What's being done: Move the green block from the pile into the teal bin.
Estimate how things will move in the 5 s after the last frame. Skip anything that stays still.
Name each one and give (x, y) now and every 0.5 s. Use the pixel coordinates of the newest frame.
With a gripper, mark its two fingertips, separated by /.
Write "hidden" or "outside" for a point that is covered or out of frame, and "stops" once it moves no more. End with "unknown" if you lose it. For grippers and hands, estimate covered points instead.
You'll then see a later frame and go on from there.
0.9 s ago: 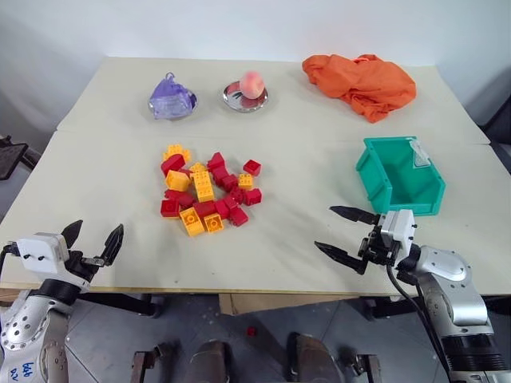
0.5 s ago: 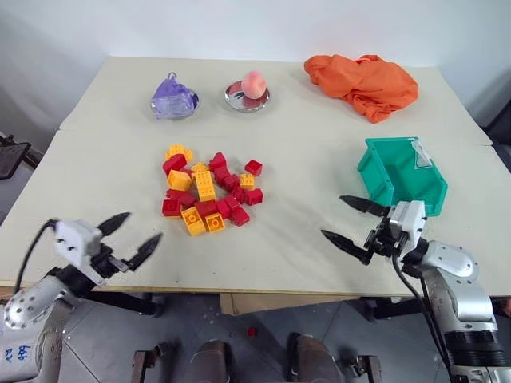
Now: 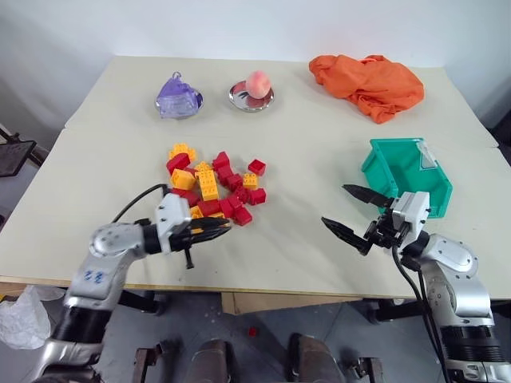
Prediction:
green block: hidden (205, 188) (206, 187) (207, 187) (205, 188) (211, 186) (228, 183) (332, 207) (335, 213) (337, 219) hidden
long yellow block: (208, 185) (189, 160) (187, 157) (189, 157) (187, 157) (191, 156) hidden (195, 156) stops
left gripper: (229, 220)/(232, 227) (188, 156)/(191, 160) (200, 191)/(207, 197) (191, 176)/(204, 196) (192, 161)/(209, 192) (204, 172)/(212, 195) (226, 168)/(228, 190) (334, 185)/(334, 214) (288, 188)/(291, 223) (243, 191)/(248, 233) (229, 183)/(240, 220)
right gripper: (342, 186)/(321, 217) (331, 186)/(310, 217) (321, 187)/(301, 220) (323, 193)/(306, 227) (328, 196)/(313, 231) (334, 187)/(313, 219) (347, 190)/(324, 221) (376, 202)/(346, 231) (362, 209)/(335, 231) (348, 216)/(323, 231) (368, 195)/(344, 208)

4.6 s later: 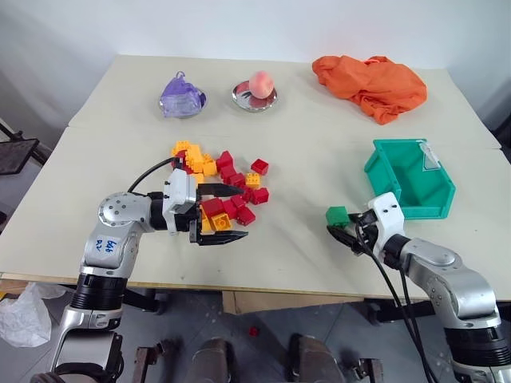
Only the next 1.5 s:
left gripper: (244, 191)/(249, 233) (226, 181)/(238, 217) (207, 171)/(227, 201) (175, 160)/(204, 184)
right gripper: (347, 215)/(327, 227) (373, 190)/(348, 204) (400, 164)/(369, 180) (398, 148)/(365, 173)

